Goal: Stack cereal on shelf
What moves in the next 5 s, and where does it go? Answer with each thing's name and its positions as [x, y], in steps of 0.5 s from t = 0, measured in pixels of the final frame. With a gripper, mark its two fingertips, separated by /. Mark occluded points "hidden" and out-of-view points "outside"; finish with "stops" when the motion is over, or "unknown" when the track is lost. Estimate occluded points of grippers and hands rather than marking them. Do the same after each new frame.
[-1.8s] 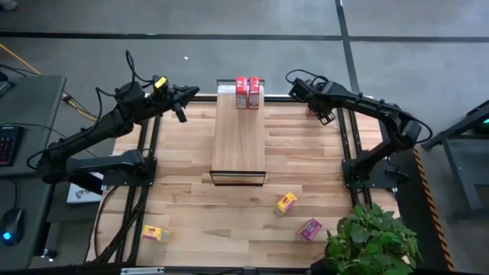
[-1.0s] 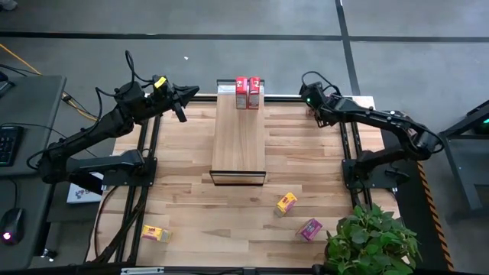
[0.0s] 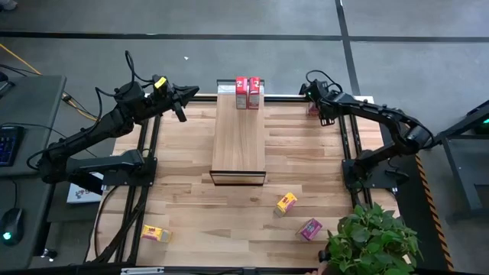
purple cereal box: [314, 108] [315, 108] [315, 108] [316, 105] [305, 108] [282, 108] [267, 115] [257, 115] stops
robot's right gripper: [320, 96]/[322, 109] [321, 96]/[323, 107] [320, 98]/[322, 105] [320, 97]/[322, 102] [304, 100]/[308, 103] [287, 104]/[289, 105] [262, 110]/[267, 110] [253, 112]/[258, 114] [254, 107]/[259, 108] [251, 105]/[258, 107] [250, 103]/[259, 105]

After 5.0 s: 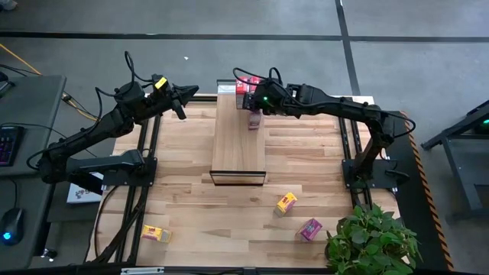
robot's right gripper: [250, 103]/[259, 105] [252, 96]/[262, 98] [264, 113]/[273, 108] [296, 161]/[303, 153] [304, 213]/[299, 201] [306, 229]/[300, 216] [316, 237]/[304, 220] [318, 239]/[307, 223] [316, 239]/[304, 223] [313, 235]/[306, 226] [288, 224]/[283, 215]

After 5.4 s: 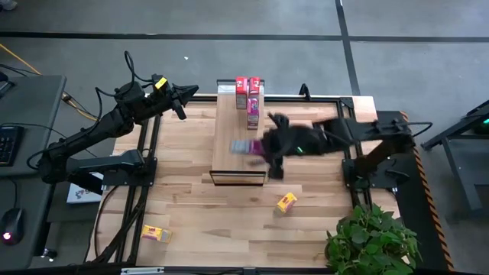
purple cereal box: [248, 147] [248, 138] [248, 133] stops
robot's left gripper: [198, 86]/[198, 86] [198, 86]/[198, 86] [198, 86]/[198, 86] [198, 86]/[198, 86] [198, 86]/[198, 86] [198, 86]/[198, 86] [198, 89]/[198, 89] [203, 92]/[204, 95] [223, 107]/[225, 122] [237, 123]/[235, 138] [245, 130]/[241, 144]
robot's right gripper: [254, 154]/[256, 144] [255, 150]/[257, 142] [251, 139]/[254, 131] [246, 136]/[249, 129] [242, 136]/[247, 126] [241, 135]/[245, 122] [265, 140]/[268, 126] [289, 147]/[295, 139] stops

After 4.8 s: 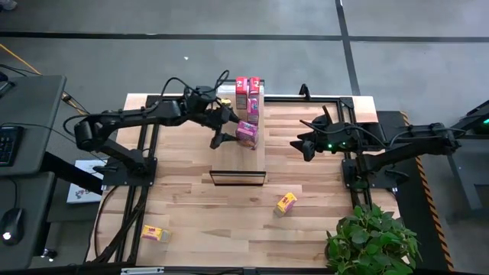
purple cereal box: [247, 135] [244, 135] [242, 135] [229, 124] [231, 110] [233, 108] [234, 108] [235, 111] stops
robot's left gripper: [244, 125]/[240, 140] [246, 135]/[242, 148] [245, 133]/[243, 140] [219, 113]/[221, 119] [226, 105]/[230, 107] [231, 107]/[235, 110] [229, 106]/[235, 109] [229, 106]/[238, 111] [229, 101]/[238, 108] [210, 97]/[212, 99] [224, 115]/[224, 115]

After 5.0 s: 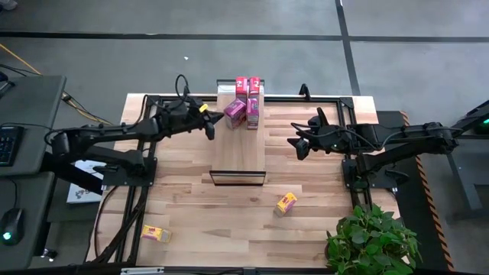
robot's left gripper: [224, 115]/[224, 115] [229, 123]/[229, 123] [230, 122]/[230, 122] [221, 117]/[221, 117] [210, 136]/[210, 136] [207, 145]/[207, 145] [208, 138]/[208, 138] stops
robot's right gripper: [288, 139]/[295, 134] [288, 139]/[295, 133] [288, 138]/[296, 132] [288, 137]/[296, 132] [288, 136]/[296, 133] [286, 134]/[293, 131] [284, 188]/[285, 182] [291, 216]/[284, 202] [284, 212]/[277, 198] [283, 212]/[277, 198] [282, 211]/[275, 190]

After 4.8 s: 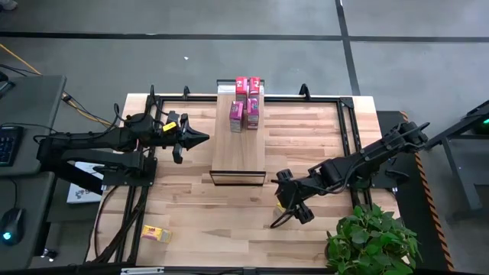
yellow cereal box: [285, 204] [285, 204] [285, 204] hidden hidden [254, 186] [256, 158] [257, 139] stops
robot's right gripper: [284, 213]/[276, 196] [281, 210]/[276, 189] [290, 214]/[279, 195] [291, 213]/[278, 198] [288, 209]/[281, 200] [285, 219]/[279, 211] [255, 142]/[260, 136] [260, 139]/[266, 136] stops

